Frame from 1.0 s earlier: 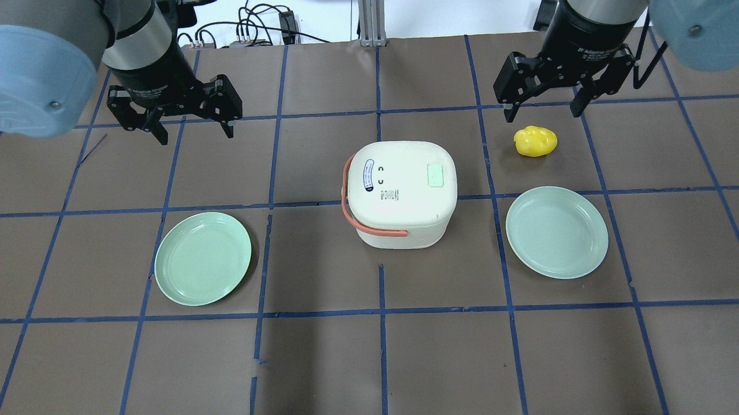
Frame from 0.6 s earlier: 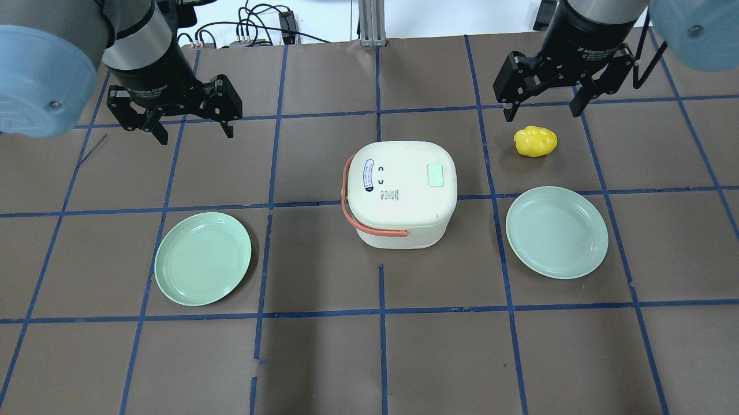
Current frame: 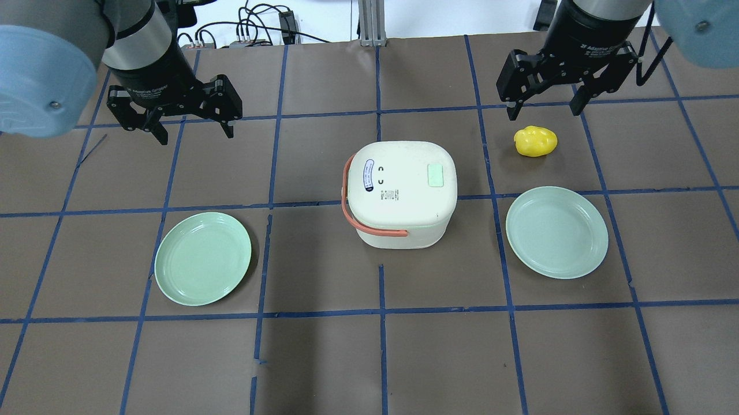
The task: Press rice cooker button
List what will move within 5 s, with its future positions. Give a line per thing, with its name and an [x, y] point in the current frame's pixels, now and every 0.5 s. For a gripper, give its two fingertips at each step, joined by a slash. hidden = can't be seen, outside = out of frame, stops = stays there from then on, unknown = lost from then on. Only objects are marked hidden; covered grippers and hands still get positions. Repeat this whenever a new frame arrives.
robot's right gripper: [514, 115]/[571, 110] [530, 117]/[547, 116] [518, 123]/[518, 123] [470, 140]/[470, 140] [449, 146]/[450, 146] [438, 159]/[438, 159] [439, 171]/[439, 171] stops

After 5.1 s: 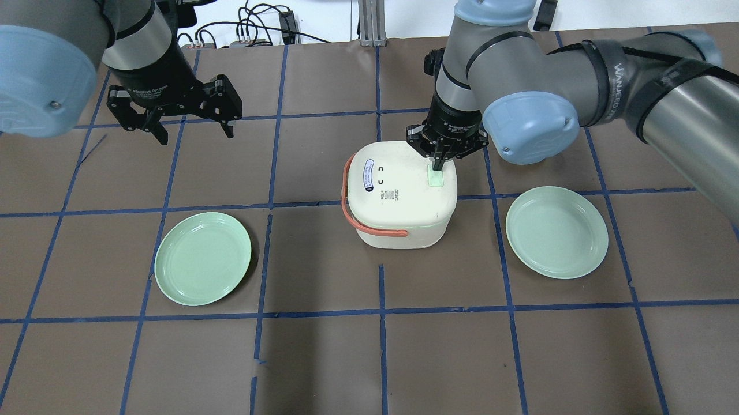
white rice cooker lid: [402, 184] [402, 184] [402, 184] [402, 184] [403, 185] [403, 185] [384, 170] [358, 152] [355, 152] stops
robot's right gripper: [438, 166]/[438, 166] [437, 167]/[438, 168] [437, 168]/[437, 168] [437, 169]/[437, 169] [437, 172]/[437, 172] [437, 171]/[437, 171] [440, 137]/[447, 137] [501, 100]/[514, 100] [511, 92]/[563, 88] [505, 87]/[568, 83] [501, 85]/[563, 81]

